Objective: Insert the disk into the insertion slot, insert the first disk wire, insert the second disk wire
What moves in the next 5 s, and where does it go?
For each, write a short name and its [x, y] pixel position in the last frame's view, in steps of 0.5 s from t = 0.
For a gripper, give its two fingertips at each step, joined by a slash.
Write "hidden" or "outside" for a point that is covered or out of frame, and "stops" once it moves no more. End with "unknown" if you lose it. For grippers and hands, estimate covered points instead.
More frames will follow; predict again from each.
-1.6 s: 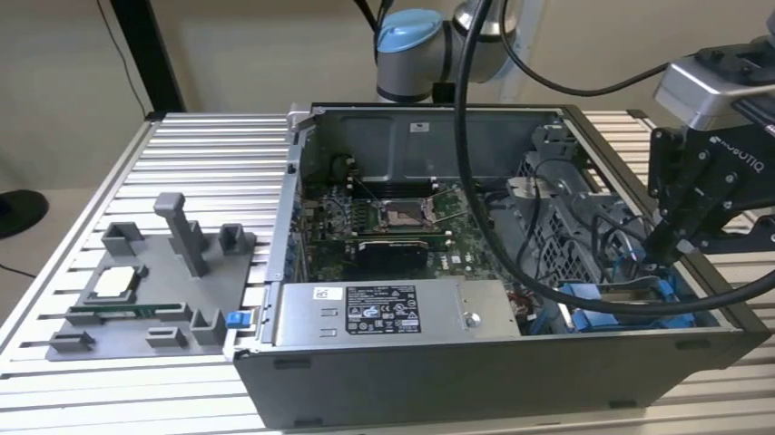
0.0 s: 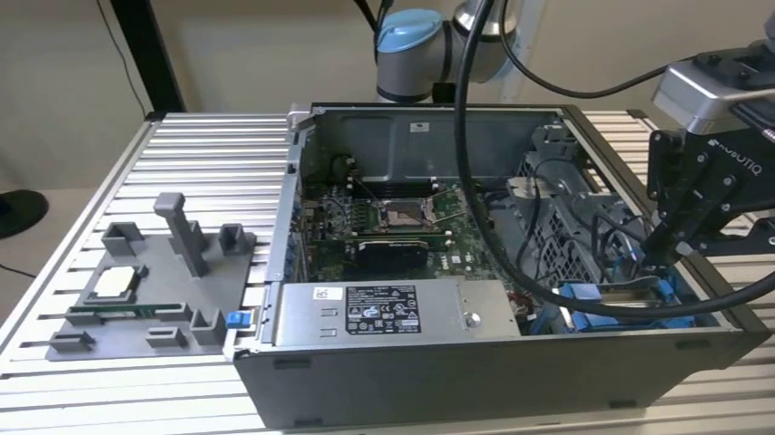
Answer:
gripper: [657, 253]/[657, 253] [656, 255]/[656, 255] [653, 258]/[653, 258] [653, 259]/[653, 259] [652, 260]/[652, 260] [652, 264]/[652, 264] [657, 266]/[657, 266] [654, 267]/[654, 267] [650, 265]/[650, 265] [647, 270]/[647, 270] [647, 271]/[647, 271]

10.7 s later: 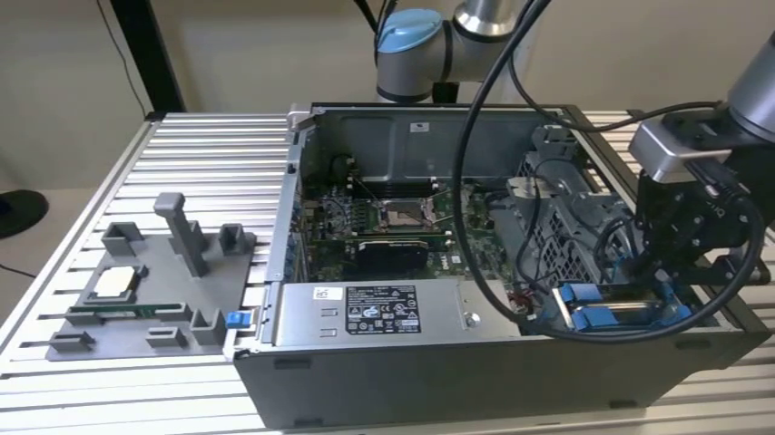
gripper: [641, 277]/[641, 277] [640, 278]/[640, 278] [639, 280]/[639, 280] [639, 280]/[639, 280] [638, 278]/[638, 278] [638, 278]/[638, 278] [635, 282]/[635, 282] [633, 284]/[633, 284] [637, 279]/[637, 279] [648, 265]/[648, 265] [660, 250]/[660, 250]

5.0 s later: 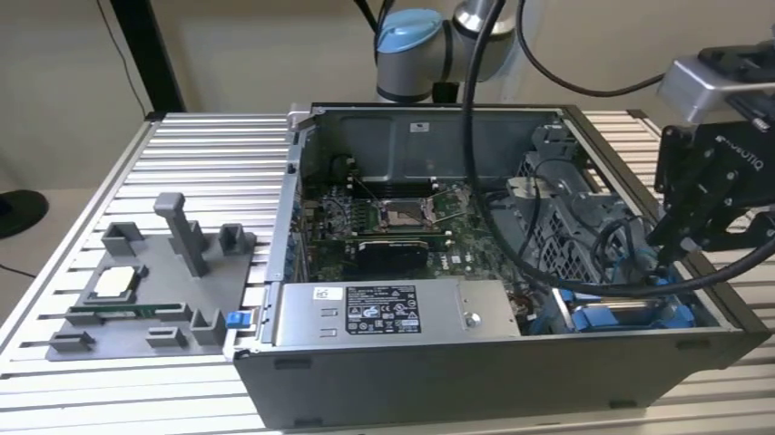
gripper: [660, 250]/[660, 250] [673, 233]/[673, 233] [676, 230]/[676, 230] [681, 228]/[681, 228] [697, 228]/[697, 228] [701, 234]/[701, 234] [684, 204]/[733, 258] [676, 199]/[739, 270] [670, 203]/[730, 273] [668, 207]/[725, 277] [663, 211]/[718, 282]

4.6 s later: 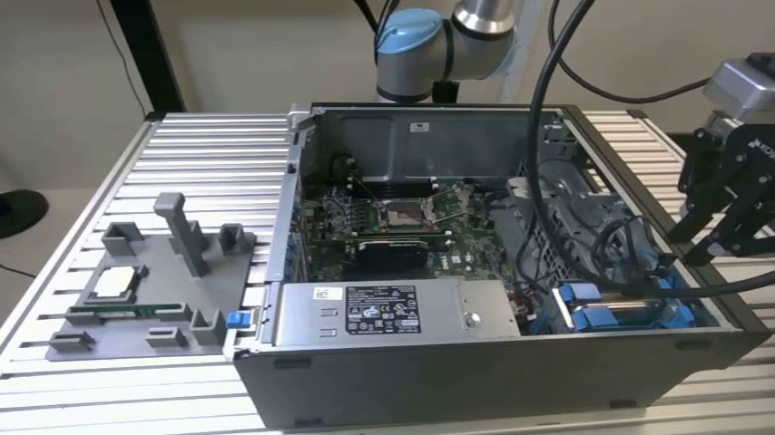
thin dark disk data cable: [637, 225] [637, 225] [637, 225] [637, 225] [637, 225] [638, 225] [638, 226] [638, 225] [638, 222] [630, 222] [621, 223]
gripper: [667, 208]/[724, 278] [662, 212]/[716, 282] [659, 215]/[712, 286] [658, 216]/[711, 287] [657, 217]/[710, 287] [657, 217]/[710, 287] [657, 217]/[709, 287] [671, 258]/[671, 258] [673, 254]/[673, 254] [667, 249]/[667, 249] [650, 250]/[650, 250]

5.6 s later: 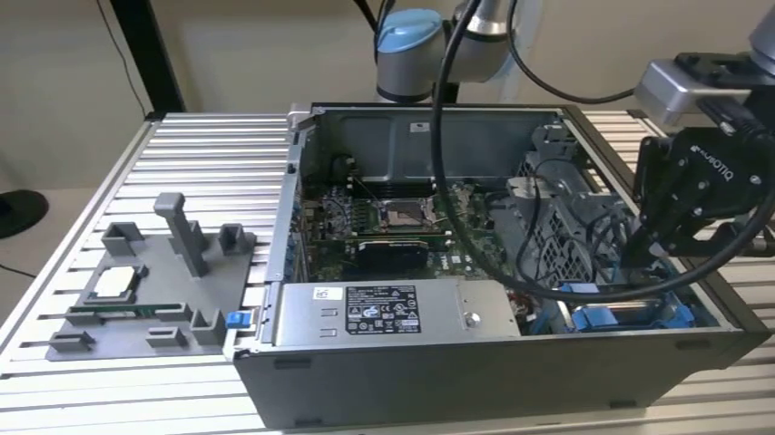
thin dark disk data cable: [609, 224] [610, 225] [610, 227] [610, 229] [608, 232] [606, 234] stops
gripper: [634, 256]/[634, 256] [629, 261]/[629, 261] [628, 263]/[628, 263] [635, 264]/[635, 264] [632, 267]/[632, 267] [629, 271]/[629, 271] stops

